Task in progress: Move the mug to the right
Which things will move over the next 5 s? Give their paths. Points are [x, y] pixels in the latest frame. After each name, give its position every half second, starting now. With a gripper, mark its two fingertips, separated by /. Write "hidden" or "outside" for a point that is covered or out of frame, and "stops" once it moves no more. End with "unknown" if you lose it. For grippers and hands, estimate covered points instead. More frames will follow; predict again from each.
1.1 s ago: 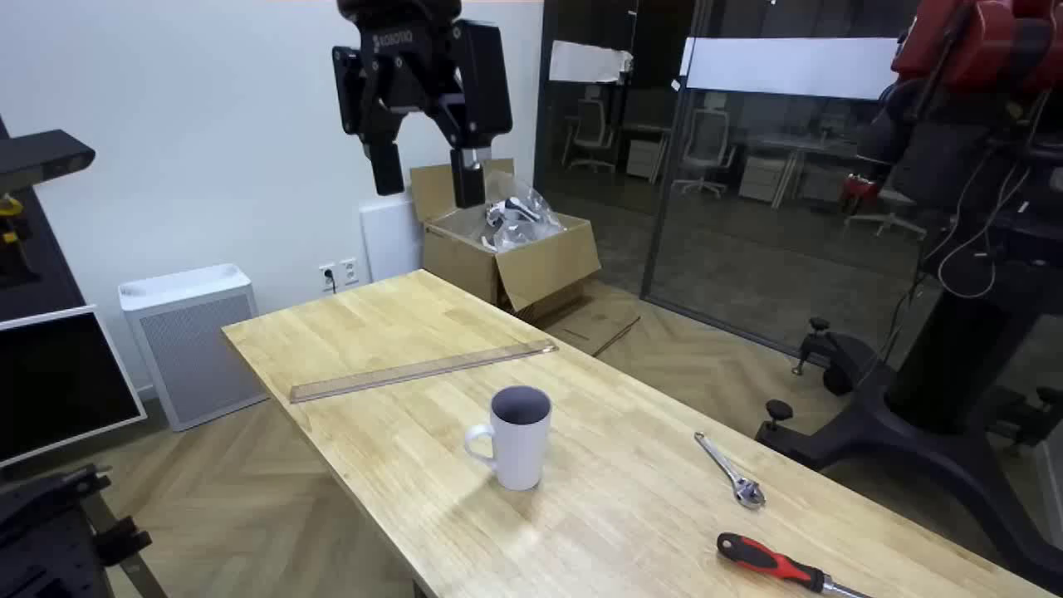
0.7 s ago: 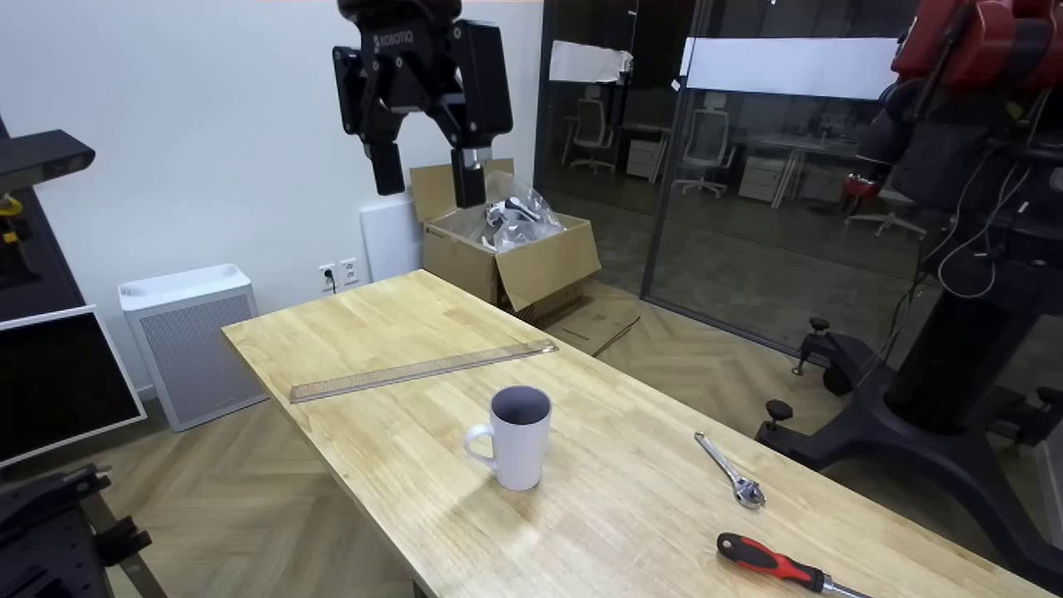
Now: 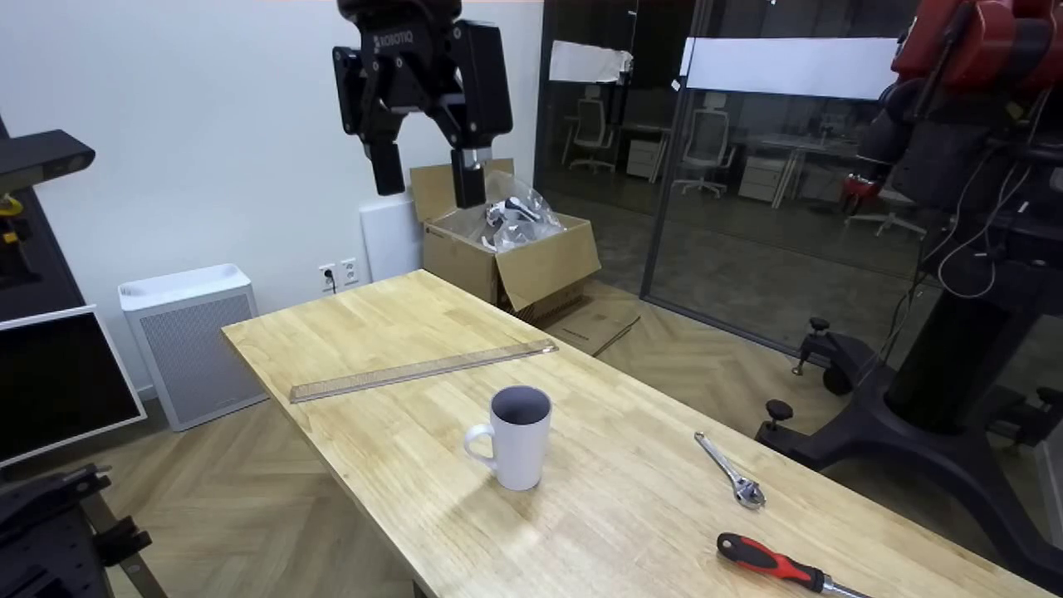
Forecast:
gripper: [472, 204]/[397, 192] [488, 260]/[420, 236] [536, 305]/[473, 283] [531, 322]/[473, 301] [535, 339]/[477, 319] [531, 346]/[474, 328] [519, 372]/[464, 353] [509, 392]/[454, 371] [501, 406]/[447, 385] [511, 411]/[456, 392] [509, 412]/[475, 401]

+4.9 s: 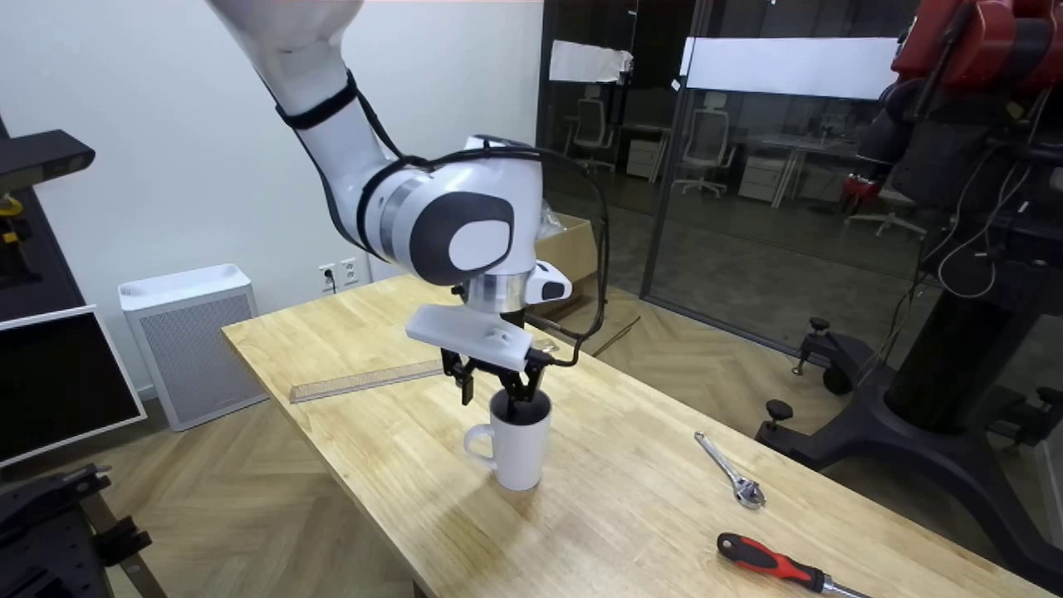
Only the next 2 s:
white mug: [515, 437] [515, 437] [523, 437] [566, 473] [583, 492]
gripper: [511, 414]/[469, 399] [502, 407]/[490, 403] [508, 405]/[502, 404] [549, 438]/[543, 436] [566, 454]/[559, 452]

